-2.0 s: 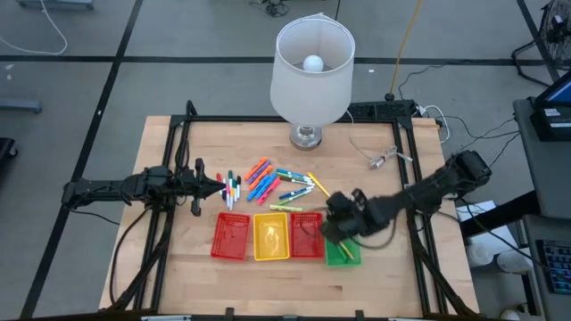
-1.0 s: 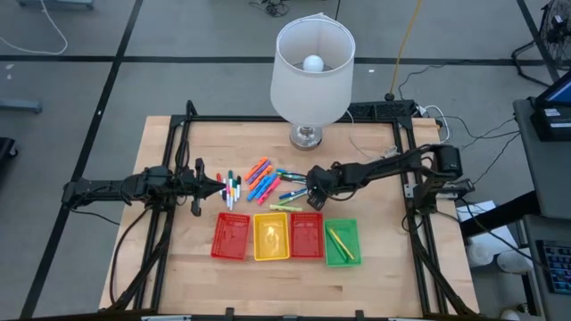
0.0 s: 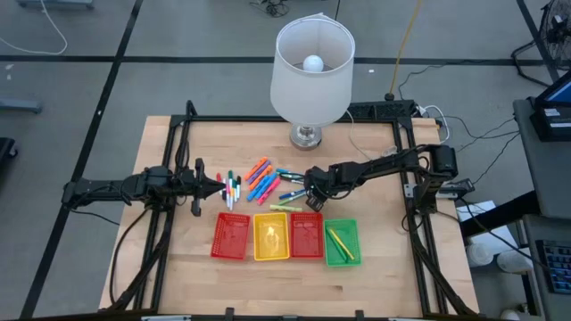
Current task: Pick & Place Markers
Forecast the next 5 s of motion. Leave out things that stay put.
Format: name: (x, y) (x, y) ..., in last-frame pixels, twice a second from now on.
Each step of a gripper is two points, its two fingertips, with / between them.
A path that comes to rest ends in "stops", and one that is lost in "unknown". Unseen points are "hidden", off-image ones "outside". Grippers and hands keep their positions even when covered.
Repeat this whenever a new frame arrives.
yellow marker: hidden hidden hidden (330, 197) (337, 226) (340, 243) (339, 240) stops
robot's right gripper: (323, 194)/(326, 190) (325, 191)/(325, 190) (325, 183)/(325, 182) (331, 199)/(332, 198) (342, 228)/(343, 227) (341, 250)/(342, 249) (345, 246)/(346, 245) (344, 242)/(345, 242) stops

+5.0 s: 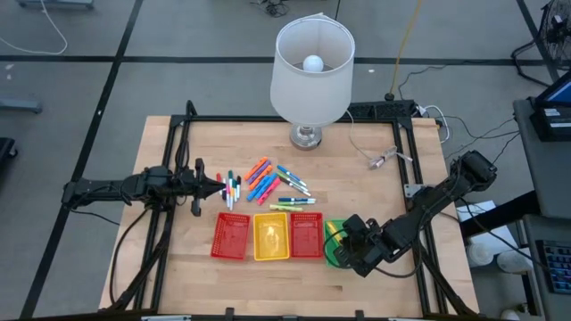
robot's left gripper: (226, 186)/(226, 187) (226, 186)/(226, 187) (226, 186)/(226, 187) (226, 186)/(226, 187) (225, 184)/(225, 185) (223, 181)/(223, 182) (224, 182)/(224, 184) (224, 181)/(224, 183) (221, 165)/(221, 166) (234, 169)/(236, 174) (249, 162)/(253, 168)
robot's right gripper: (340, 241)/(341, 240) (339, 242)/(343, 238) (338, 208)/(342, 202) (352, 176)/(357, 171) (359, 168)/(363, 163) (346, 165)/(348, 160) (363, 151)/(365, 148) (359, 164)/(360, 162) (358, 172)/(358, 172) (364, 168)/(364, 168) (365, 165)/(365, 165)

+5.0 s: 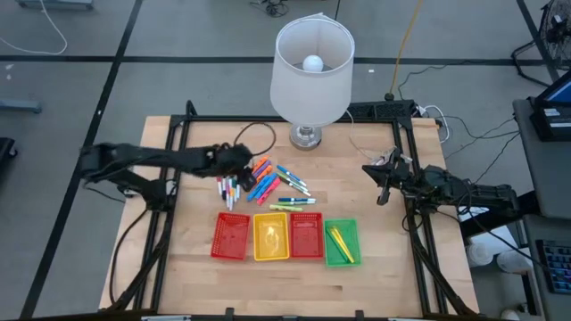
orange highlighter: (255, 169) (255, 169) (256, 168) (257, 168) (257, 168) (257, 168) (258, 165) (260, 162) (261, 161) (263, 165) (268, 172)
robot's left gripper: (249, 162)/(253, 168) (251, 162)/(255, 168) (252, 166)/(257, 171) (250, 169)/(254, 174) (252, 170)/(253, 172) (250, 171)/(252, 174) (250, 170)/(252, 173) (252, 167)/(254, 170) (255, 164)/(256, 167) (255, 167)/(256, 171) (262, 169)/(262, 173)

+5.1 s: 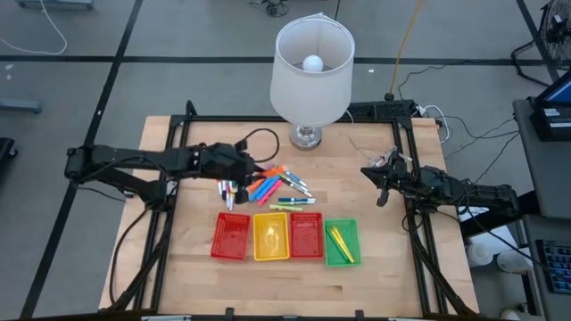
orange highlighter: (269, 173) (272, 174) (267, 175) (282, 180) (298, 185) (310, 189) (311, 190) (314, 192) (322, 205) (312, 225) (306, 235)
robot's left gripper: (267, 172)/(267, 177) (273, 175)/(273, 180) (267, 179)/(266, 183) (276, 177)/(276, 182) (308, 189)/(307, 193) (311, 190)/(310, 195) (311, 190)/(310, 195) (311, 191)/(309, 195) (295, 174)/(294, 188) (274, 163)/(276, 176) (274, 165)/(276, 177)
robot's right gripper: (364, 167)/(364, 167) (364, 167)/(364, 167) (363, 168)/(363, 168) (361, 167)/(361, 166) (340, 179)/(342, 170) (309, 190)/(311, 177) (304, 190)/(305, 181) (305, 191)/(306, 188) (316, 207)/(316, 203) (301, 233)/(301, 230) (302, 240)/(302, 236)

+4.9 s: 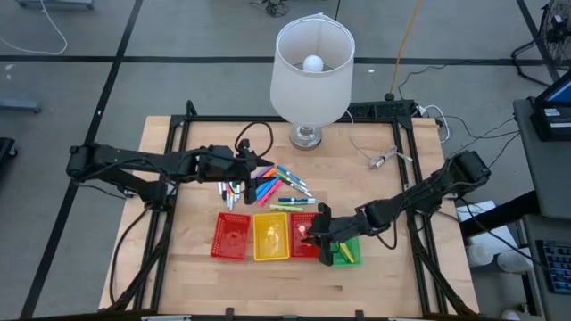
robot's left gripper: (274, 164)/(276, 177) (274, 165)/(276, 177) (274, 165)/(276, 177) (272, 166)/(274, 179) (258, 160)/(263, 170) (258, 164)/(263, 174) (257, 168)/(261, 177) (250, 168)/(255, 177) (250, 172)/(254, 181) (251, 176)/(252, 179) (246, 167)/(248, 171)
robot's right gripper: (301, 240)/(301, 237) (303, 239)/(303, 236) (303, 243)/(303, 232) (301, 243)/(300, 233) (302, 239)/(301, 228) (309, 230)/(307, 218) stops

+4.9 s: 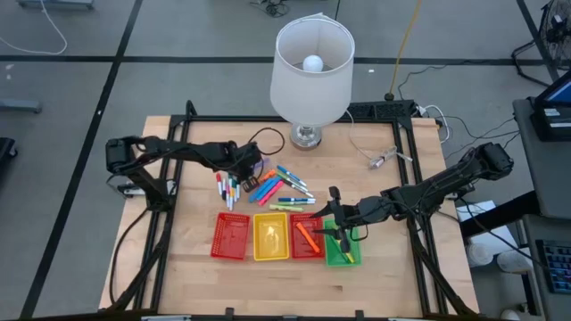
purple highlighter: (257, 167) (266, 169) (279, 188) (275, 182) (285, 191) (298, 198) (311, 203) (313, 204) (314, 203) (318, 205) (312, 219)
robot's left gripper: (248, 169)/(249, 172) (260, 169)/(261, 174) (281, 188)/(280, 193) (280, 180)/(279, 184) (287, 191)/(286, 196) (307, 200)/(306, 204) (315, 204)/(314, 209) (315, 204)/(314, 209) (315, 204)/(314, 209) (308, 213)/(306, 219) (285, 187)/(285, 193)
robot's right gripper: (311, 230)/(310, 218) (318, 227)/(317, 216) (326, 211)/(328, 200) (331, 195)/(335, 185) (323, 190)/(325, 180) (314, 201)/(314, 189) (313, 207)/(313, 195) (313, 207)/(313, 195) (312, 202)/(312, 199) (315, 208)/(315, 205) (308, 219)/(308, 216)

